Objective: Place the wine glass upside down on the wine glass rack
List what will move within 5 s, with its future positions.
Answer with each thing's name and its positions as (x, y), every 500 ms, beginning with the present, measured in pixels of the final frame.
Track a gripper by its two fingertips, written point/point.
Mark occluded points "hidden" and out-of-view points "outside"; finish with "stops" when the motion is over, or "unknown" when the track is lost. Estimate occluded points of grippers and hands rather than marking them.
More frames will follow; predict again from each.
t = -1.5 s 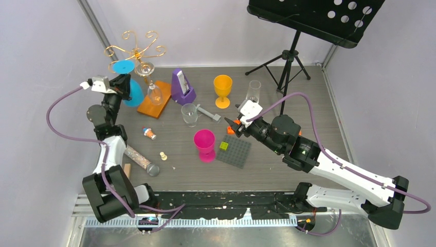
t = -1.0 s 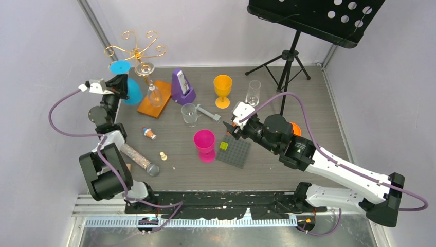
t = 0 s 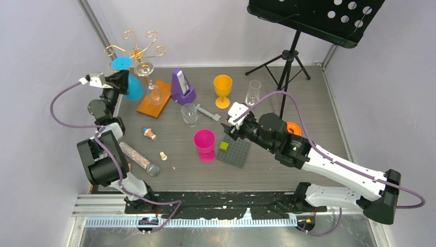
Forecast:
robot's left gripper: (125, 70)/(126, 70) (122, 68)/(123, 68) (118, 69)/(119, 69) (120, 73)/(121, 73) (120, 73)/(128, 74) (111, 81)/(128, 79) (117, 111)/(132, 99) (131, 124)/(146, 112) (145, 127)/(162, 119) (152, 129)/(170, 123) (156, 127)/(174, 122)
robot's right gripper: (222, 123)/(230, 111) (222, 124)/(230, 112) (222, 125)/(230, 112) (222, 126)/(229, 113) (222, 127)/(229, 114) (221, 124)/(231, 110) (215, 113)/(227, 101) (208, 113)/(220, 104) (212, 137)/(221, 127) (209, 144)/(216, 136) (213, 135)/(213, 134)

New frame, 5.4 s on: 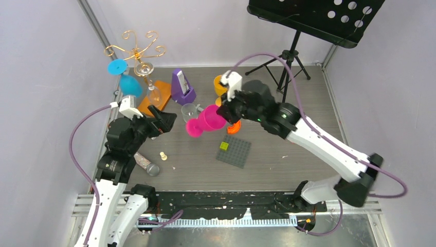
pink wine glass: (207, 121) (205, 104) (203, 110) (201, 116) (201, 123) (202, 136) (199, 148) (198, 141) (202, 136) (205, 147) (208, 169)
robot's left gripper: (158, 119)/(175, 114) (168, 111)/(180, 110) (171, 111)/(181, 111) (177, 110)/(178, 110) (173, 110)/(174, 111) (174, 115)/(175, 115) (182, 125)/(182, 126) (174, 130)/(175, 130) (179, 128)/(179, 128) (182, 129)/(182, 130) (195, 141)/(195, 141)
robot's right gripper: (218, 112)/(218, 112) (220, 97)/(220, 97) (214, 102)/(214, 102) (213, 106)/(214, 105) (220, 121)/(227, 108) (229, 134)/(232, 115) (222, 127)/(224, 110) (206, 105)/(213, 89) (226, 128)/(231, 107) (226, 134)/(229, 112) (217, 143)/(215, 124)

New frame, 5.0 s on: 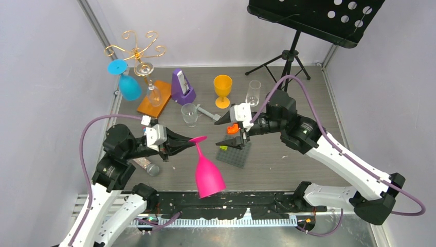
pink wine glass: (208, 171) (210, 174) (208, 172) (198, 157) (190, 145) (190, 142) (191, 139) (185, 136) (171, 134) (158, 131) (144, 130)
robot's left gripper: (196, 142)/(196, 142) (201, 144)/(201, 145) (202, 143)/(202, 145) (179, 115)/(194, 136) (201, 124)/(206, 135) (204, 126)/(204, 126) (204, 122)/(206, 127) (205, 122)/(205, 123) (185, 119)/(185, 119) (164, 119)/(164, 119) (140, 104)/(141, 104)
robot's right gripper: (216, 143)/(214, 124) (211, 149)/(208, 134) (206, 144)/(206, 143) (213, 125)/(213, 125) (203, 116)/(203, 116) (202, 117)/(203, 117) (206, 112)/(206, 111) (207, 112)/(207, 112) (206, 114)/(212, 99) (206, 119)/(211, 102) (214, 120)/(221, 103)

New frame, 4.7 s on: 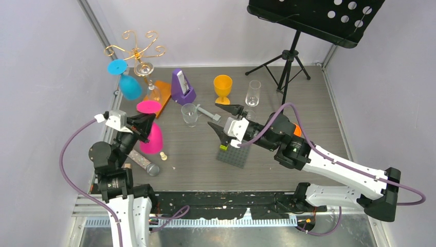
pink wine glass: (151, 130) (137, 130) (123, 130) (112, 121) (113, 112) (108, 105) (104, 101) (104, 100) (99, 94) (98, 90) (105, 107)
robot's left gripper: (153, 112)/(153, 113) (126, 101)/(127, 101) (112, 116)/(113, 116) (102, 106)/(103, 106) (106, 98)/(107, 98) (101, 91)/(102, 91) (92, 82)/(93, 82) (97, 87)/(98, 87) (93, 80)/(94, 80) (92, 77)/(92, 77) (97, 92)/(98, 92)
robot's right gripper: (209, 121)/(215, 104) (219, 121)/(227, 105) (227, 129)/(234, 113) (228, 133)/(234, 117) (226, 134)/(231, 118) (223, 135)/(227, 119) (219, 133)/(223, 117) (219, 132)/(223, 116) (219, 131)/(223, 115) (216, 129)/(220, 113) (214, 126)/(219, 110)

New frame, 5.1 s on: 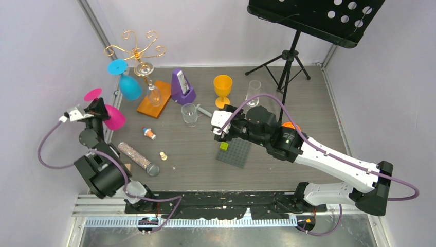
pink wine glass: (108, 112) (127, 122) (160, 130) (162, 133) (163, 134) (184, 126) (220, 111) (255, 119) (271, 134) stops
robot's left gripper: (98, 98)/(99, 98) (116, 109)/(116, 108) (149, 117)/(149, 117) (151, 121)/(151, 121) (154, 123)/(154, 122) (157, 121)/(157, 120) (165, 125)/(160, 109) (151, 122)/(157, 108) (149, 122)/(159, 110) (147, 124)/(158, 112) (129, 126)/(146, 114)
robot's right gripper: (214, 126)/(219, 110) (220, 125)/(226, 108) (213, 150)/(214, 131) (191, 146)/(192, 129) (179, 137)/(180, 122) (175, 130)/(175, 128) (199, 112)/(199, 112) (278, 116)/(278, 116) (283, 132)/(284, 132) (276, 126)/(292, 126) (275, 106)/(294, 106)

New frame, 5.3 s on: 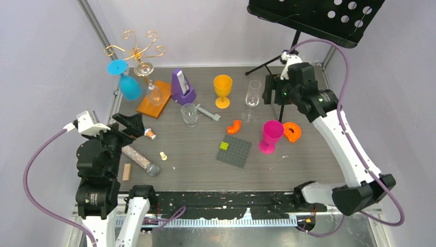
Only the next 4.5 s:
robot's left gripper: (119, 122)/(139, 112) (121, 131)/(142, 120) (124, 133)/(145, 124) (126, 137)/(146, 128) stops
robot's right gripper: (263, 97)/(281, 95) (213, 78)/(229, 74) (179, 61)/(191, 66) (162, 46)/(167, 56) (165, 47)/(168, 55) (162, 50)/(163, 55) stops

